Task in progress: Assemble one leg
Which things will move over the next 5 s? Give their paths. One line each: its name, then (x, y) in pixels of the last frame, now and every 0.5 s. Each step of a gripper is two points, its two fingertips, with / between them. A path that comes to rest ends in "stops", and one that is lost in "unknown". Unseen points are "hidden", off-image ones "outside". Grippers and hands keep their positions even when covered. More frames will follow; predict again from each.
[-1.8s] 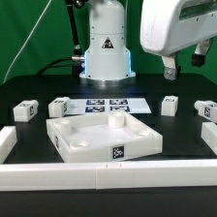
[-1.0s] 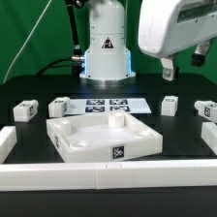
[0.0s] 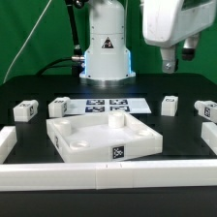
white square tabletop: (103, 136) (103, 136) (103, 136) (103, 136) (103, 136) (103, 136) (104, 137) (106, 140) (106, 140) (117, 141) (136, 143)
gripper: (169, 71)/(182, 61) (147, 86)/(153, 74) (136, 94)/(132, 84) (120, 103)/(112, 92) (108, 110)/(95, 99) (96, 122)/(85, 109) (94, 128)/(85, 116) (90, 122)/(89, 121) (90, 122)/(89, 121) (106, 122)/(105, 121) (134, 124)/(133, 123)

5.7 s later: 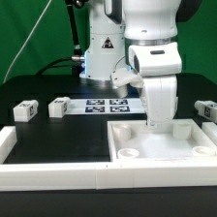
gripper: (151, 127)/(150, 123) (153, 132)/(147, 118) (153, 132)/(147, 118) (164, 101)/(164, 91) (160, 102)/(169, 92) (185, 99)/(207, 92) (198, 102)/outside (202, 98)/outside (203, 108)/outside (204, 115)/outside (202, 117)/outside

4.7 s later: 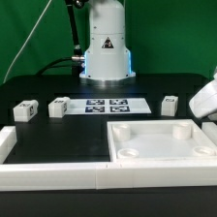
white tagged table leg: (209, 111) (209, 110) (209, 110) (210, 109) (207, 83) (202, 63) (199, 69) (191, 68) (182, 68) (171, 74) (161, 87)
gripper: (203, 116)/outside (202, 117)/outside (206, 115)/outside (210, 114)/outside (206, 83)/(215, 79) (201, 66)/(212, 61) (197, 66)/(208, 60) (197, 56)/(208, 52) (187, 50)/(198, 48) (168, 60)/(179, 61) (164, 70)/(174, 72)

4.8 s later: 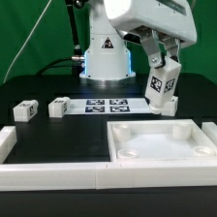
white square tabletop: (162, 145) (162, 145) (162, 145) (162, 145) (162, 145) (162, 145) (162, 145) (160, 144) (159, 144) (157, 144) (157, 144)
white tagged table leg: (163, 85) (159, 91) (177, 97) (186, 101) (196, 106) (203, 110) (204, 114) (204, 127) (202, 127) (199, 127) (198, 127)
gripper: (159, 67)/(170, 69) (156, 73)/(166, 76) (174, 78)/(185, 80) (161, 85)/(173, 88) (200, 89)/(211, 91) (194, 93)/(206, 94) (198, 97)/(210, 98) (199, 110)/(211, 110) (194, 111)/(205, 112) (195, 112)/(206, 112) (189, 114)/(210, 114)

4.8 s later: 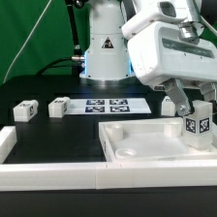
white square tabletop: (157, 144) (157, 144) (157, 144) (157, 144) (157, 144) (157, 144) (157, 144) (157, 144) (157, 143) (161, 142) (169, 141)
white tagged table leg: (198, 127) (198, 127) (198, 127) (198, 127) (198, 127) (198, 127) (198, 127) (198, 127) (196, 127) (200, 126) (210, 126)
gripper: (191, 114)/(208, 114) (188, 114)/(211, 114) (197, 92)/outside (198, 99)/outside (211, 98)/outside (202, 101)/outside (190, 111)/(214, 99) (185, 122)/(209, 110) (193, 120)/(203, 115) (200, 119)/(215, 115) (201, 119)/outside

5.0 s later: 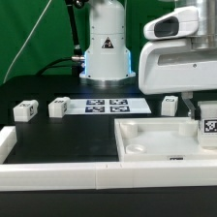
white tagged table leg: (210, 126) (209, 127) (210, 128) (210, 128) (210, 128) (209, 129) (209, 129) (211, 130) (211, 130) (212, 131) (213, 131)
gripper: (201, 119)/outside (198, 119)/outside (198, 119)/(215, 121) (187, 119)/outside (191, 119)/outside (193, 122)/outside (202, 119)/outside (201, 118)/outside (202, 118)/outside (195, 116)/outside (191, 118)/outside

